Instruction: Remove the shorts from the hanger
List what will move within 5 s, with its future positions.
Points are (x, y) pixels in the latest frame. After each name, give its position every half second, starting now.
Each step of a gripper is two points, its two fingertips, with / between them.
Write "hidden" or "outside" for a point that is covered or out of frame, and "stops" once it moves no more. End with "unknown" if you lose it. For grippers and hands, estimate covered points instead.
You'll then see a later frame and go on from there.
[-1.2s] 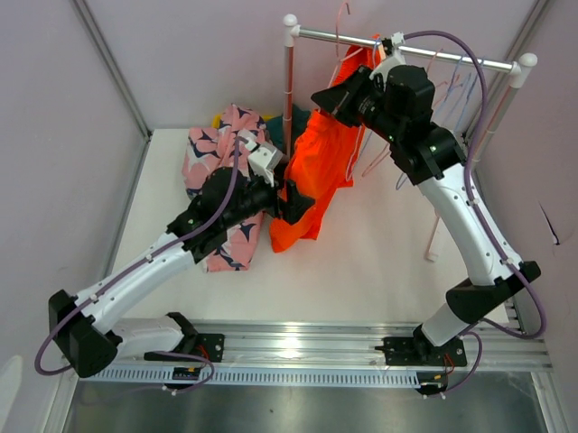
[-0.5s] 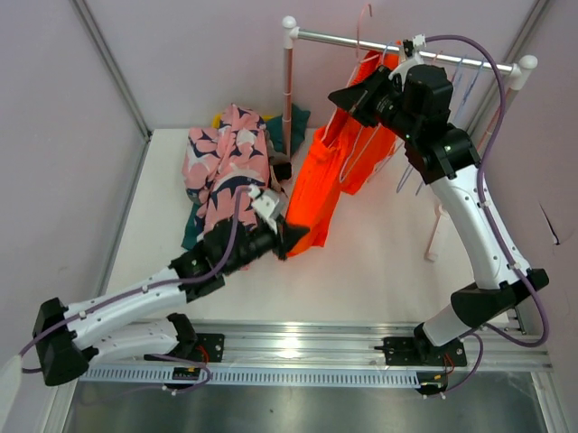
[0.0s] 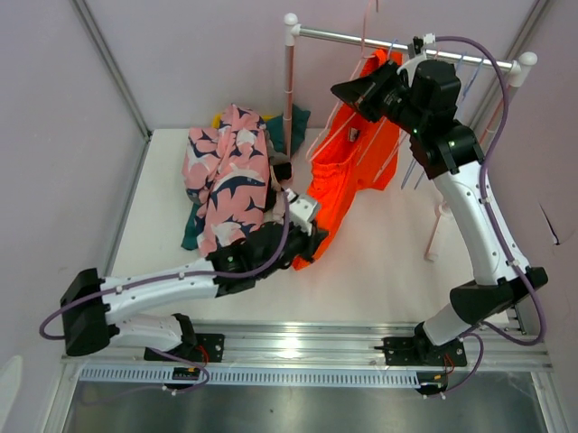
orange shorts: (352, 153) (338, 178) (319, 209) (296, 236) (296, 236) (296, 236) (296, 236) (296, 236) (278, 213) (229, 167) (230, 189)
pink wire hanger: (356, 95) (348, 113) (338, 92) (332, 73) (335, 102) (343, 81) (348, 77) (350, 90) (348, 104) (357, 99) (356, 104)
robot's left gripper: (325, 229)/(326, 230) (312, 161)/(312, 161) (272, 219)/(273, 219) (264, 233)/(264, 233) (271, 236)/(272, 236) (272, 237)/(273, 237) (273, 239)/(273, 239) (272, 242)/(272, 242) (247, 165)/(248, 165) (217, 57)/(218, 57) (225, 130)/(253, 127)
robot's right gripper: (335, 89)/(335, 89) (326, 110)/(326, 110) (315, 87)/(315, 87) (309, 78)/(309, 78) (316, 109)/(316, 109) (322, 79)/(322, 79) (325, 69)/(325, 69) (326, 60)/(326, 89) (323, 92)/(327, 121) (333, 142)/(342, 165) (357, 169)/(369, 181)

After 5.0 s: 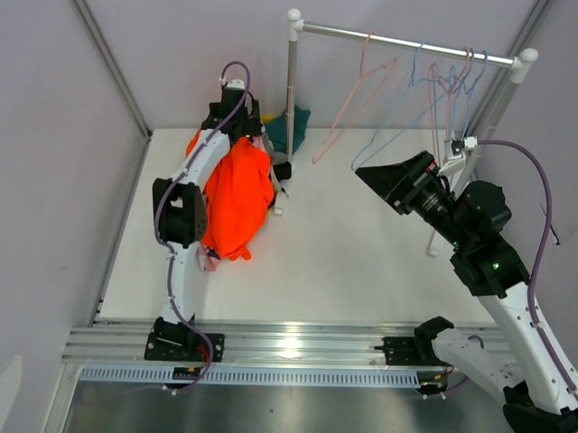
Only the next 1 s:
robot's left gripper: (225, 130)/(253, 128) (177, 127)/(214, 121) (165, 200)/(200, 202)
robot's right gripper: (357, 169)/(369, 181) (345, 192)/(367, 196) (364, 213)/(389, 205)

